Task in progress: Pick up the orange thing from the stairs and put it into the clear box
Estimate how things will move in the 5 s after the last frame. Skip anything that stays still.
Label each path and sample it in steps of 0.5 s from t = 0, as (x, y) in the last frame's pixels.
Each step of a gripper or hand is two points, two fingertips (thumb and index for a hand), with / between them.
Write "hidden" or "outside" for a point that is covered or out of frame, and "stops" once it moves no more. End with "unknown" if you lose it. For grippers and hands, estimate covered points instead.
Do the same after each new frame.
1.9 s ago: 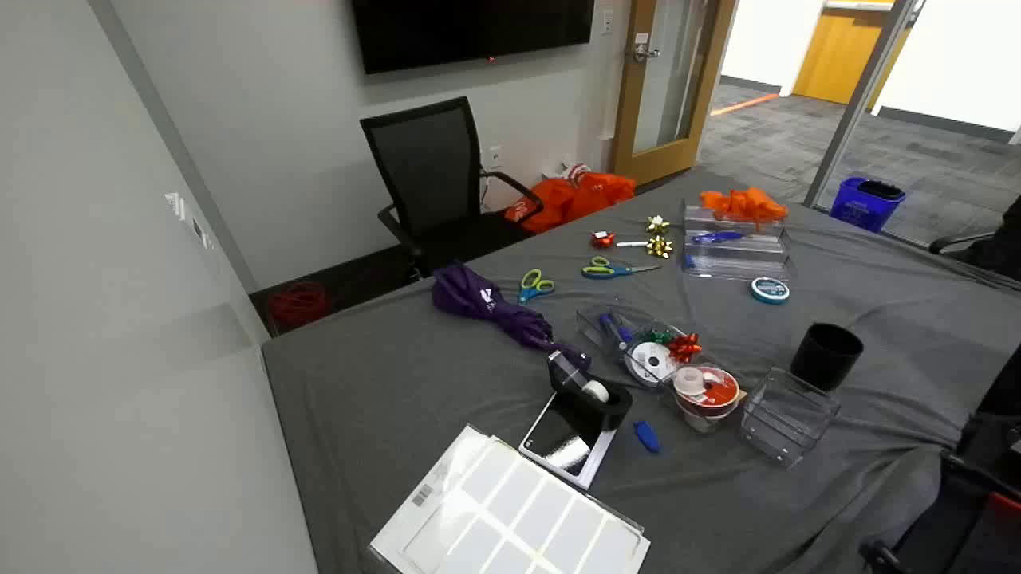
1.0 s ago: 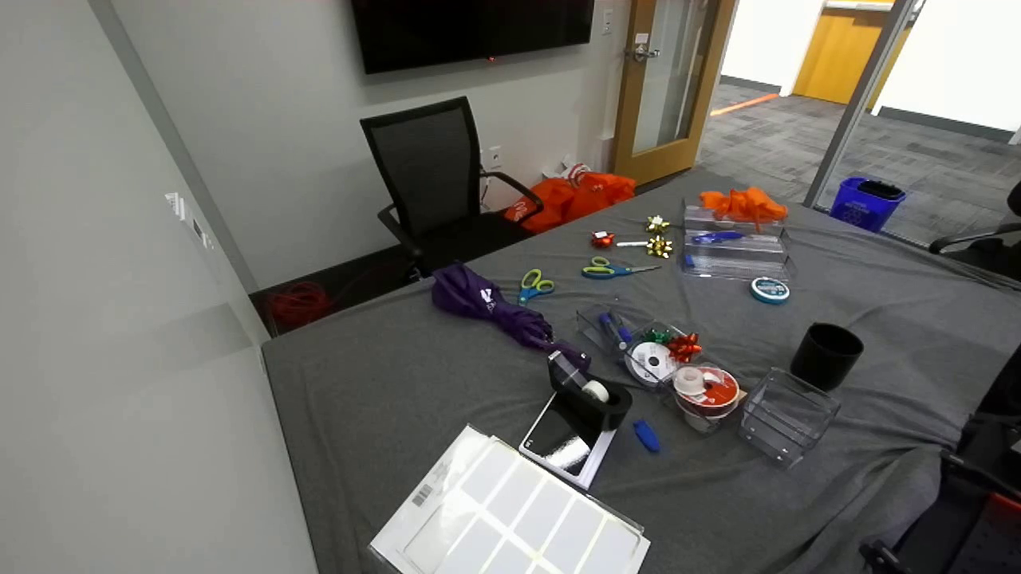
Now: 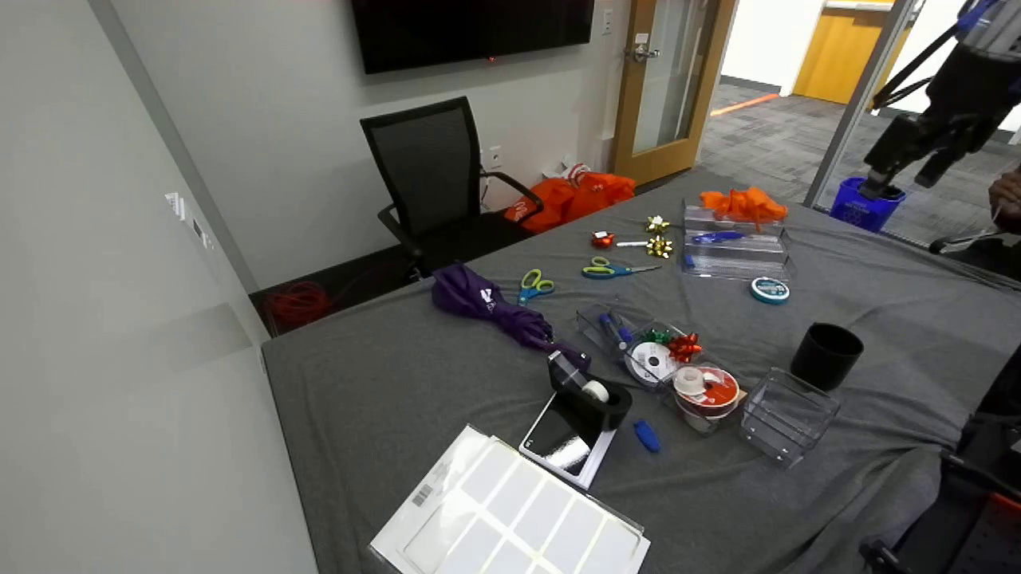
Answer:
human hand: (1013, 172)/(995, 187) (1006, 179)/(987, 192) (989, 187)/(978, 201) outside outside outside outside outside outside outside outside
gripper: (922, 179)/(872, 193) (876, 184)/(829, 181) (840, 182)/(794, 171) (831, 183)/(785, 172) (828, 179)/(783, 166) (812, 156)/(772, 135) (806, 159)/(767, 142) (804, 176)/(765, 162) (804, 177)/(765, 164) (794, 197)/(755, 189) (788, 207)/(750, 200)

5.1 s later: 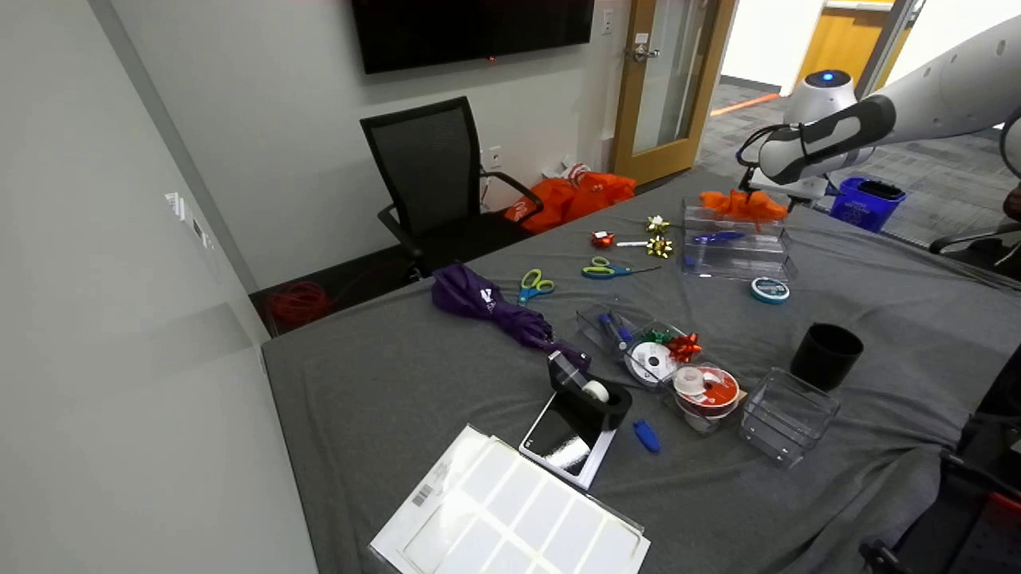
orange cloth: (758, 207) (756, 209) (756, 210) (758, 206) (744, 200) (742, 206) (760, 225) (769, 243) (790, 288) (810, 333) (831, 378)
gripper: (788, 208)/(750, 201) (778, 214)/(754, 209) (764, 213)/(761, 212) (765, 203)/(764, 203) (752, 180)/(752, 180) (743, 202)/(743, 202) (770, 223)/(770, 222) (770, 232)/(770, 232) (791, 270)/(790, 270) (825, 320)/(825, 320) (859, 368)/(859, 368)

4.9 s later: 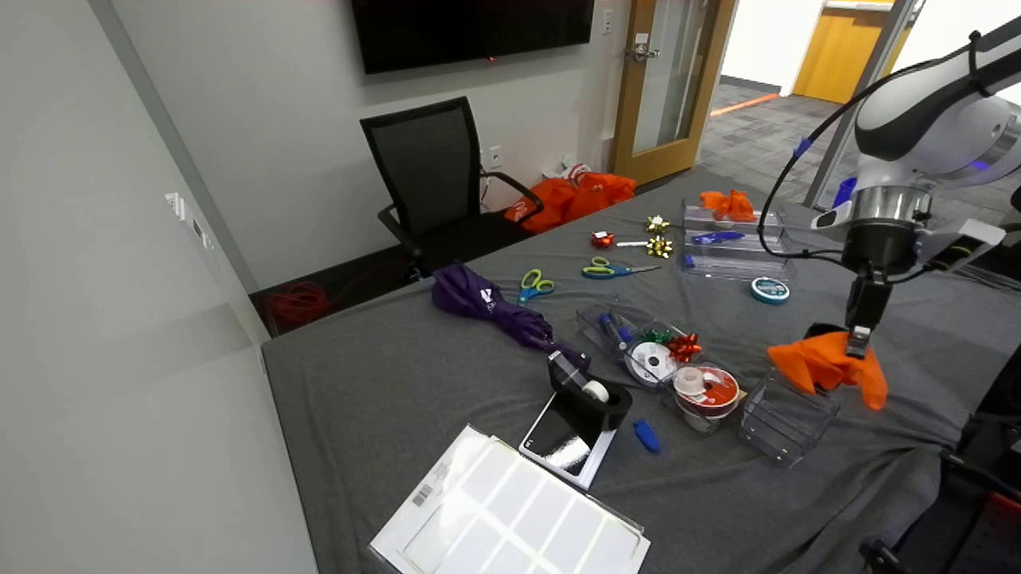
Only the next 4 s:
orange cloth: (830, 368) (834, 402) (804, 407) (799, 407) (796, 407) (796, 402) (794, 407) (787, 415) (783, 419)
gripper: (854, 355)/(854, 355) (859, 392)/(860, 392) (829, 396)/(829, 396) (811, 399)/(811, 399) (811, 400)/(811, 400) (817, 402)/(809, 406) (832, 400)/(823, 408) (855, 391)/(853, 403) unknown

